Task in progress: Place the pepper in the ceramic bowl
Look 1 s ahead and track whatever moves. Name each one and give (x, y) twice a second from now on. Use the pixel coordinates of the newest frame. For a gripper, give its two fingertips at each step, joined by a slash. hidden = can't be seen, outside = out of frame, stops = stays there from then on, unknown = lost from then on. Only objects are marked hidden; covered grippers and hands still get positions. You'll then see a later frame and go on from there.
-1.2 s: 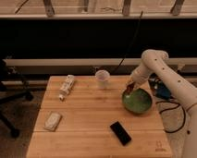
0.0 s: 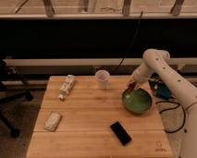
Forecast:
small red pepper: (132, 87) (132, 86) (132, 91)
robot's right gripper: (131, 89)/(130, 88) (131, 89)/(130, 88) (135, 96)/(125, 89)

